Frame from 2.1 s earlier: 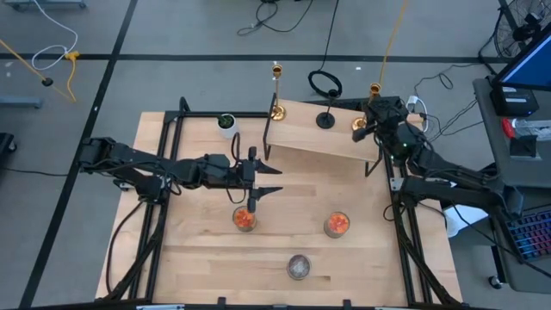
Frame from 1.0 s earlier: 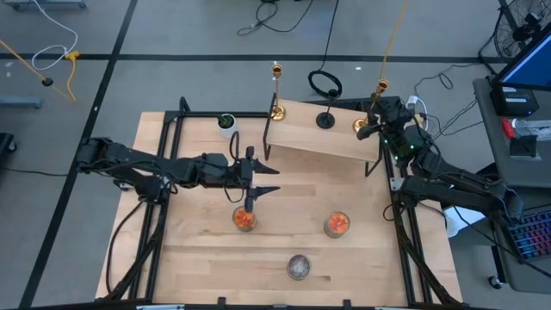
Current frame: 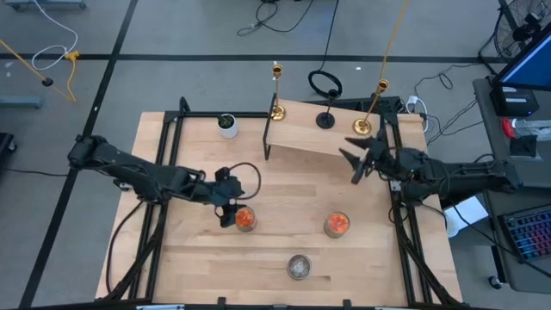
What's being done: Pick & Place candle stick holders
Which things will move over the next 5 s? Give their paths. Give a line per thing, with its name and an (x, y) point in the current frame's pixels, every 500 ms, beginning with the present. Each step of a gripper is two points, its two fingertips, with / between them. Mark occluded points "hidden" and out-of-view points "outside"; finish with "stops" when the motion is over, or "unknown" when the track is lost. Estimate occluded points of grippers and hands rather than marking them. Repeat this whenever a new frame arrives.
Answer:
glass holder with orange candle: (244, 219) (244, 219) (244, 219) (248, 217) (265, 207) (278, 166) (285, 136) (284, 129) (282, 127) stops
robot's left gripper: (245, 193)/(246, 206) (246, 197)/(248, 209) (243, 199)/(246, 210) (244, 206)/(244, 207) (260, 197)/(260, 197) (274, 155)/(274, 155) (271, 119)/(271, 119) (274, 117)/(274, 118) (272, 115)/(273, 115) (273, 113)/(274, 114) (277, 112)/(278, 113)
robot's right gripper: (340, 148)/(346, 138) (328, 163)/(332, 152) (320, 179)/(323, 168) (315, 187)/(318, 176) (315, 186)/(317, 175) (315, 186)/(317, 175) (315, 186)/(317, 175) (315, 186)/(317, 175) (315, 186)/(317, 175) (307, 158)/(311, 149) (303, 157)/(307, 149)

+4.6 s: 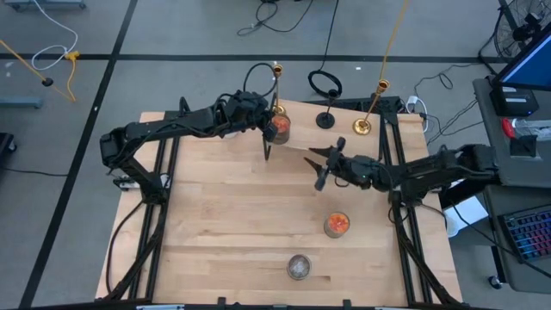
glass holder with orange candle: (278, 128) (278, 128) (278, 128) (281, 127) (289, 124) stops
glass holder with orange candle: (337, 225) (337, 225) (337, 225) (337, 225) (337, 225) (337, 225) (337, 225) (337, 225) (336, 225) (335, 226) (321, 223)
robot's left gripper: (273, 113)/(274, 113) (277, 112)/(279, 114) (264, 129)/(264, 129) (268, 129)/(268, 129) (272, 126)/(272, 127) (263, 147)/(263, 148) (249, 158)/(249, 159) (252, 180)/(252, 182) (254, 192)/(254, 193) stops
robot's right gripper: (304, 157)/(309, 149) (304, 157)/(308, 150) (307, 166)/(310, 158) (307, 171)/(310, 162) (307, 171)/(310, 162) (312, 201)/(312, 189) (326, 213)/(327, 201) (337, 216)/(338, 206) (339, 217)/(341, 207) (338, 213)/(338, 212) (323, 209)/(323, 209)

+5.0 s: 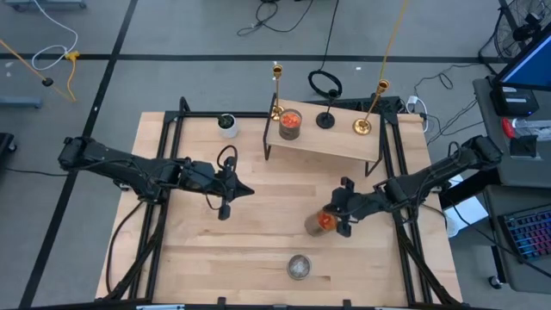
glass holder with orange candle: (321, 223) (316, 174) (318, 144) (325, 134) (326, 134) stops
robot's right gripper: (323, 209)/(323, 209) (316, 160)/(316, 160) (327, 129)/(327, 129) (335, 123)/(335, 123) (339, 120)/(339, 120) (336, 123)/(336, 123) (333, 122)/(335, 120) (329, 117)/(331, 115) (325, 152)/(329, 143) (327, 167)/(330, 158) (331, 154)/(337, 145)

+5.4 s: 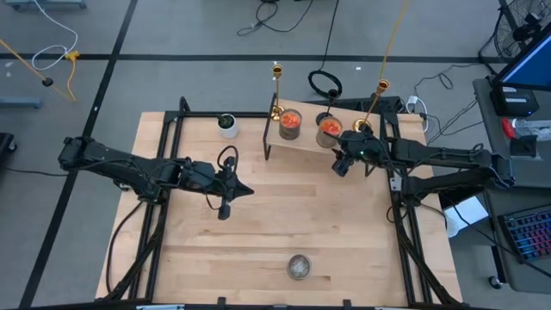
smoky gray glass candle holder: (299, 267) (299, 267) (299, 267) (299, 267) (299, 267) (299, 267) (302, 265) (306, 253) (325, 218) (343, 183) (360, 150)
robot's right gripper: (331, 148)/(337, 140) (324, 164)/(328, 154) (312, 218)/(311, 207) (303, 257)/(300, 247) (303, 256)/(301, 246) (302, 261)/(301, 251) (301, 253)/(301, 251) (305, 244)/(304, 244) (327, 206)/(327, 206) (350, 169)/(350, 169) (369, 139)/(369, 139)

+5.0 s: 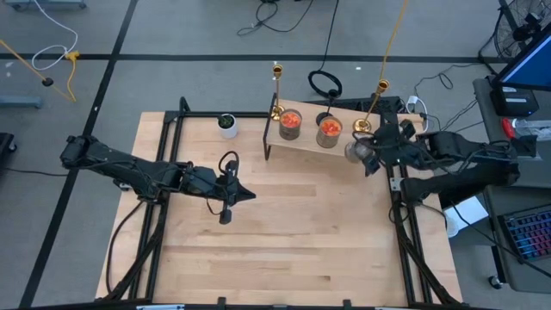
robot's left gripper: (256, 195)/(256, 197) (256, 195)/(256, 197) (256, 195)/(256, 197) (256, 196)/(256, 197) (256, 196)/(256, 197) (253, 192)/(253, 193) (231, 180)/(231, 182) (217, 172)/(217, 173) (222, 183)/(222, 184) (215, 177)/(214, 179) (210, 175)/(210, 176)
robot's right gripper: (369, 139)/(369, 139) (373, 133)/(374, 133) (372, 131)/(373, 130) (374, 128)/(375, 127) (367, 125)/(373, 122) (352, 128)/(356, 124) (335, 169)/(335, 167) (331, 204)/(331, 203) (337, 217)/(337, 217) (341, 203)/(341, 203) (340, 197)/(340, 197)

